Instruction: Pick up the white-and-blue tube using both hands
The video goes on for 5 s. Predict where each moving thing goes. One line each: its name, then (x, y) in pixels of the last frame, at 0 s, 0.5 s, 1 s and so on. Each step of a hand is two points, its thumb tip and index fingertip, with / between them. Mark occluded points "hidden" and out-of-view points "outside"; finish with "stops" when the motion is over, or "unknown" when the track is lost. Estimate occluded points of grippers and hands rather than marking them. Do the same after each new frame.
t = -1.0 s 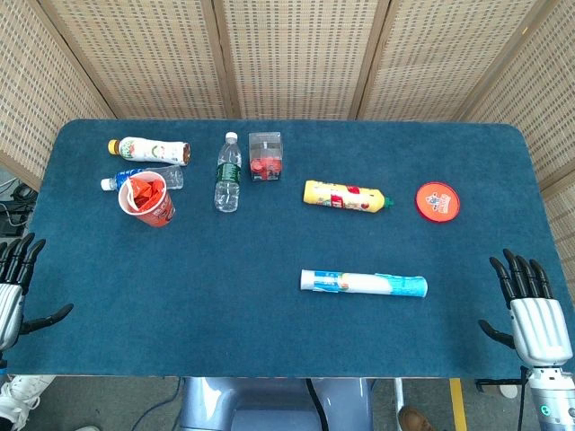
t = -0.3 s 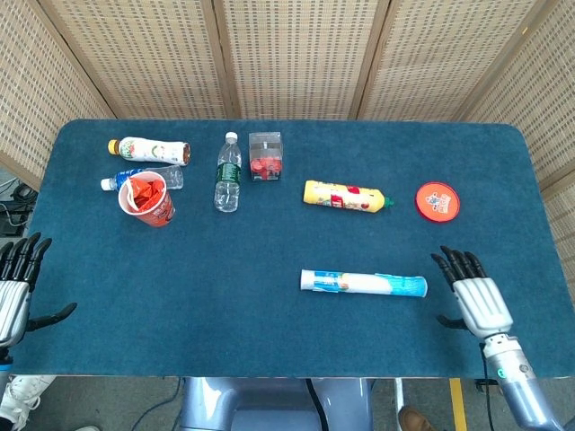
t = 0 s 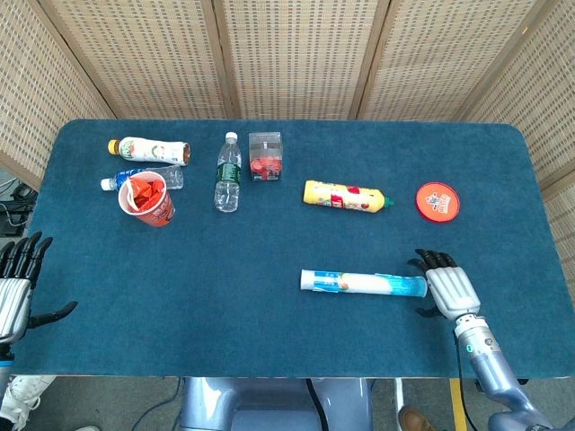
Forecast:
white-and-blue tube: (364, 283) (364, 283) (359, 274) (327, 262) (295, 250) (288, 253) (293, 247) (294, 249) (296, 251) (299, 251) (300, 248)
left robot hand: (77, 303)/(52, 238) (78, 301)/(53, 236) (78, 300)/(54, 236) (99, 286)/(85, 221) (163, 260)/(171, 193) (226, 264)/(242, 201) (236, 268)/(251, 207) (254, 273)/(266, 216) (274, 276)/(283, 231) (279, 268)/(283, 241) (276, 260)/(280, 233)
right robot hand: (417, 310)/(408, 262) (401, 306)/(394, 269) (394, 295)/(390, 267) (366, 283)/(362, 254) (336, 268)/(330, 237) (321, 267)/(317, 235) (323, 260)/(322, 231) (323, 263)/(324, 234) (325, 261)/(325, 234) (331, 261)/(331, 231) (333, 270)/(334, 233)

